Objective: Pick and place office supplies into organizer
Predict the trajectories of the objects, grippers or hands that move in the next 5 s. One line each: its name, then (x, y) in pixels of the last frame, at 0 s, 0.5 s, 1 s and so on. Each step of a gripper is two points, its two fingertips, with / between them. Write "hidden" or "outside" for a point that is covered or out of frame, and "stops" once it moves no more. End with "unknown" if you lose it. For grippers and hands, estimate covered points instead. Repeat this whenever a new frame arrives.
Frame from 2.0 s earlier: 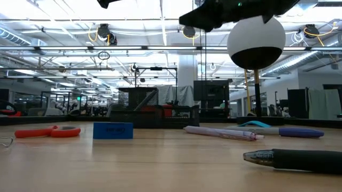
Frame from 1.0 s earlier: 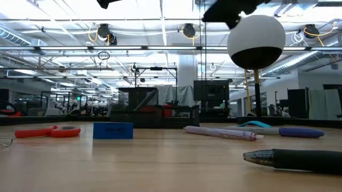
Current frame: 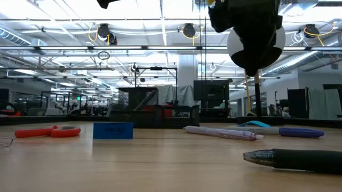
gray marker with purple cap: (274, 132) (274, 132) (274, 132) (273, 131) (272, 130) (272, 130) (272, 130) (251, 104) (224, 71) (160, 10) (159, 5)
robot's right gripper: (252, 72)/(253, 73) (264, 104)/(265, 104) (272, 128)/(273, 128) (283, 136)/(284, 135) (281, 135)/(282, 134) (285, 135)/(284, 134) (288, 135)/(286, 134) (288, 133)/(287, 133) (215, 62)/(214, 63) (161, 11)/(161, 13) (159, 7)/(159, 8)

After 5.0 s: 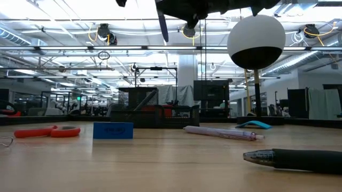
robot's right gripper: (159, 7)/(159, 8) (158, 2)/(158, 3) (158, 2)/(158, 4) outside outside outside outside outside outside outside (172, 29)/(172, 30)

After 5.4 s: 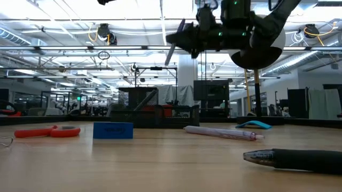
gray marker with purple cap: (175, 42) (163, 64) (151, 86) (142, 103) stops
robot's right gripper: (167, 39)/(167, 40) (150, 56)/(150, 57) (151, 71)/(152, 71) (151, 71)/(154, 73) (154, 61)/(156, 64) (175, 33)/(175, 37) (196, 7)/(190, 14) outside (159, 1)/(155, 9) (143, 34)/(142, 39) (154, 57)/(151, 62)

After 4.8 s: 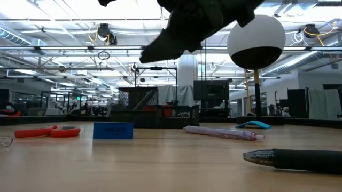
blue eraser: (113, 131) (113, 131) (113, 131) (113, 131) (113, 131) (114, 131) (121, 116) (138, 80) (154, 44) (168, 24) (168, 31)
robot's right gripper: (148, 56)/(146, 61) (155, 57)/(151, 61) (140, 80)/(137, 83) (123, 123)/(121, 122) (122, 124)/(121, 123) (125, 124)/(124, 124) (128, 114)/(128, 114) (141, 85)/(140, 86) (159, 40)/(159, 40) (174, 21)/(174, 21) (171, 26)/(171, 26)

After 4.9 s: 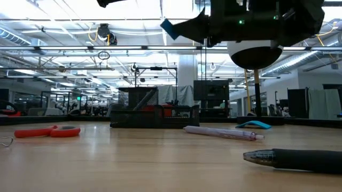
blue eraser: (170, 29) (162, 40) (160, 53) (153, 72) (148, 90) (146, 100) (145, 114) (144, 121) stops
robot's right gripper: (172, 27)/(173, 27) (165, 41)/(165, 42) (164, 54)/(164, 54) (155, 71)/(156, 71) (151, 92)/(151, 93) (151, 98)/(152, 98) (150, 98)/(153, 98) (148, 92)/(150, 92) (149, 73)/(151, 74) (163, 29)/(163, 32) (170, 18)/(169, 21)

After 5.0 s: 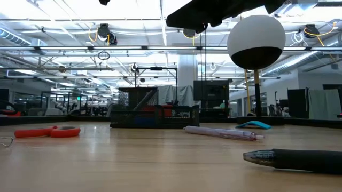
robot's right gripper: (170, 18)/(169, 21) (175, 28)/(174, 33) (199, 48)/(198, 54) (239, 44)/(235, 51) (313, 65)/(304, 71) (341, 36)/(327, 49) outside outside outside outside outside

